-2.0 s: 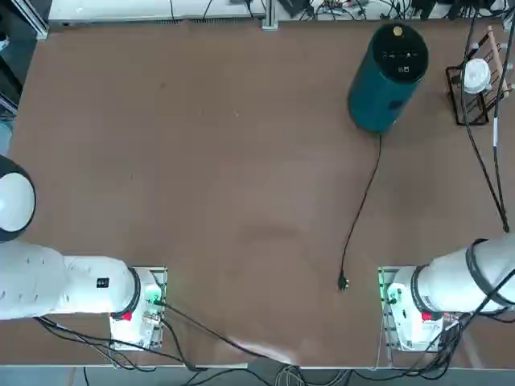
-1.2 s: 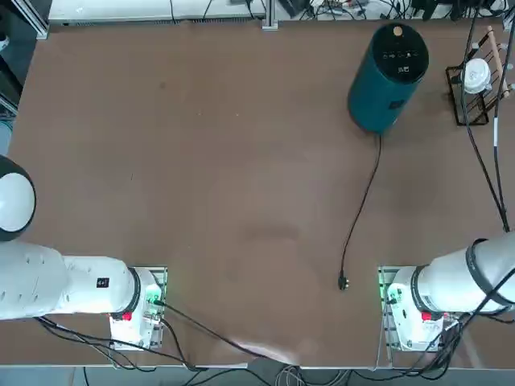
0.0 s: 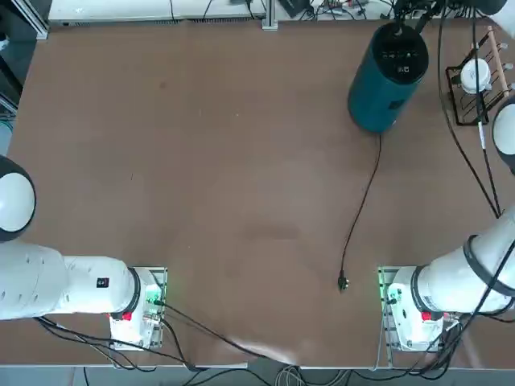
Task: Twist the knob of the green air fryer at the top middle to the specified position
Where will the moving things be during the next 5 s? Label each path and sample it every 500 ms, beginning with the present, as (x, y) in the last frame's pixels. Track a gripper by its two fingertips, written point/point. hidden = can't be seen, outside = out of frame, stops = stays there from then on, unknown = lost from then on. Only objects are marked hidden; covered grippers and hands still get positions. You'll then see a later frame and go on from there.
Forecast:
right gripper: (397, 28)/(417, 32) (389, 24)/(410, 30) (387, 24)/(408, 30) (389, 25)/(407, 30) (392, 26)/(404, 30) (394, 27)/(403, 30) (396, 29)/(401, 32) (397, 30)/(400, 33) (397, 29)/(401, 32) stops

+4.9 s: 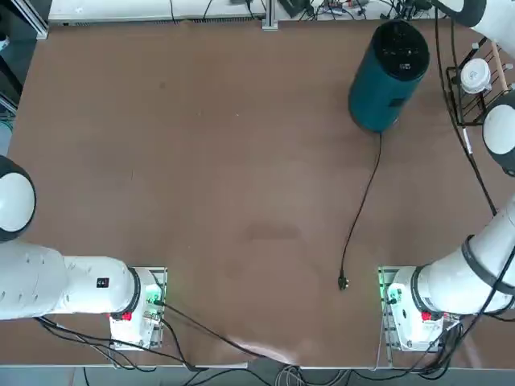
right gripper: (396, 27)/(401, 28) (395, 28)/(400, 28) (395, 30)/(400, 30) (396, 37)/(401, 37) (399, 29)/(403, 29) (404, 19)/(408, 20) (409, 13)/(413, 14) (410, 11)/(414, 12) (411, 10)/(415, 10) (411, 9)/(416, 10) (412, 9)/(421, 10)

